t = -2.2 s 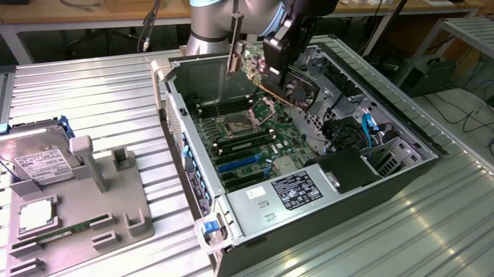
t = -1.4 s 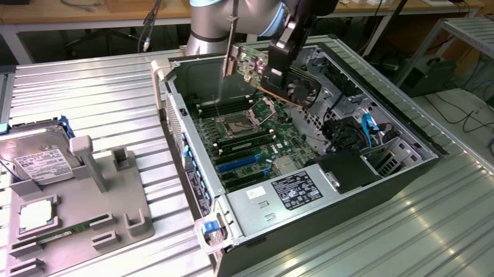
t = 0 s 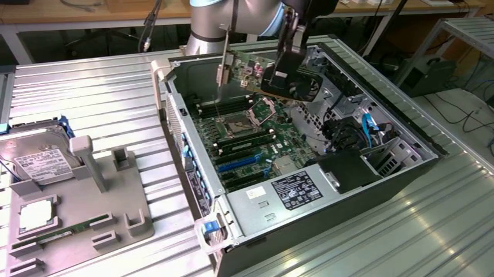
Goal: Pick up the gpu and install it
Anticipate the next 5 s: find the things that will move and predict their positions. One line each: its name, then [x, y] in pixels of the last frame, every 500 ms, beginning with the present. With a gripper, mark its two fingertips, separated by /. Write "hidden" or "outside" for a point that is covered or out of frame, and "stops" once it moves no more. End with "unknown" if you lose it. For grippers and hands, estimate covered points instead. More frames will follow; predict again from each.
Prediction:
green graphics card with black fan: [269, 77] [269, 78] [269, 78] [269, 78] [269, 78] [267, 77] [268, 78] [269, 80] [269, 85] [267, 88] [266, 90]
gripper: [278, 77]/[277, 84] [277, 78]/[277, 85] [276, 78]/[278, 85] [276, 78]/[278, 85] [276, 77]/[278, 84] [275, 75]/[277, 83] [275, 77]/[278, 85] [277, 79]/[281, 86] [276, 83]/[280, 90] [275, 87]/[278, 94] [272, 88]/[276, 96]

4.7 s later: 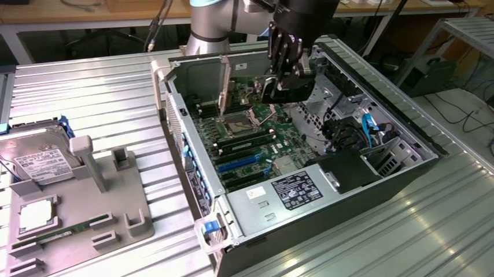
green graphics card with black fan: [266, 89] [265, 90] [265, 91] [264, 91] [264, 92] [262, 93] [260, 96] [258, 99] [255, 103] [253, 113] [251, 128]
gripper: [274, 88]/[277, 95] [272, 89]/[276, 96] [272, 89]/[275, 96] [271, 89]/[275, 96] [271, 89]/[275, 96] [268, 90]/[272, 98] [265, 93]/[270, 100] [264, 96]/[268, 103] [260, 100]/[265, 107] [259, 104]/[264, 111] [255, 122]/[259, 129]

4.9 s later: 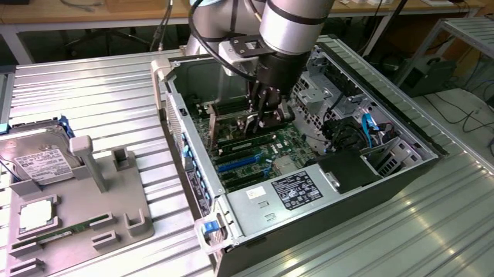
green graphics card with black fan: [252, 125] [248, 138] [245, 147] [244, 148] stops
gripper: [255, 118]/[259, 126] [250, 136]/[254, 144] [248, 145]/[251, 152] stops

